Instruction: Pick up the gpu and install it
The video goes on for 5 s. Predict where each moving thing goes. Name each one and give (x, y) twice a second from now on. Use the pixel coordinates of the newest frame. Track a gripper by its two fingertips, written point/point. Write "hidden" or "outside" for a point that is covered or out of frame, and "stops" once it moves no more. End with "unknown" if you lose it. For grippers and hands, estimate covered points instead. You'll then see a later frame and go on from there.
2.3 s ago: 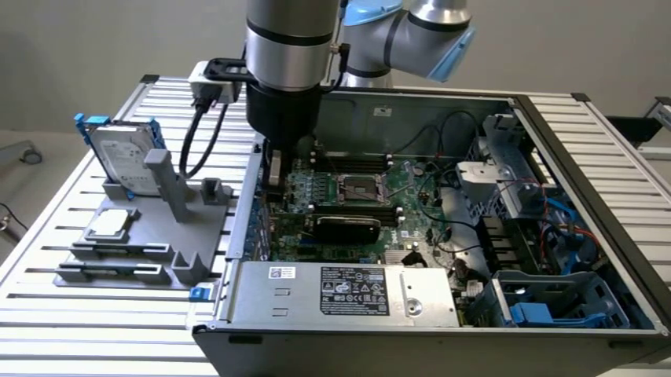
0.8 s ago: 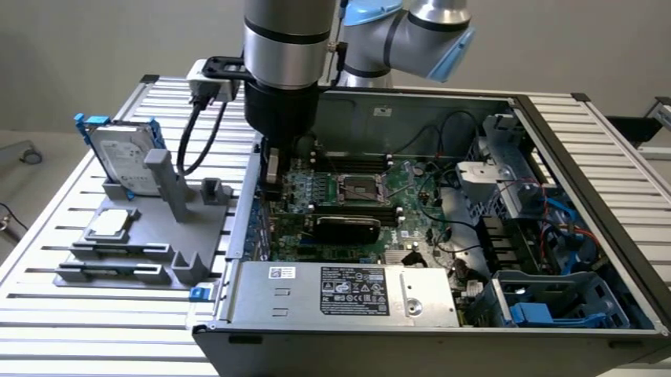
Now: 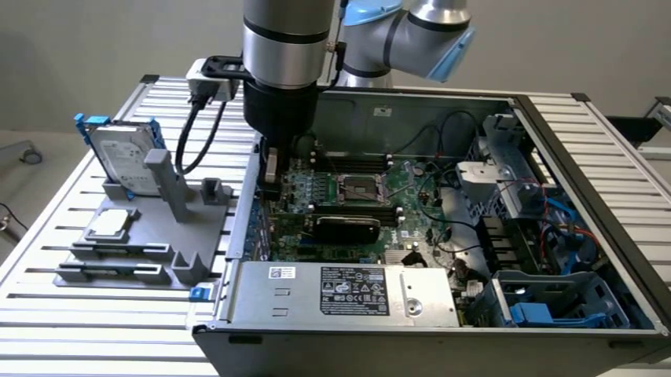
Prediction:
gripper: (272, 196)/(272, 196) (272, 196)/(272, 196) (272, 197)/(272, 197) (272, 197)/(272, 198) (272, 198)/(272, 198) (275, 193)/(275, 193) (285, 192)/(285, 193) (300, 193)/(300, 193) (317, 193)/(317, 193) (324, 193)/(324, 193) (324, 192)/(324, 192)

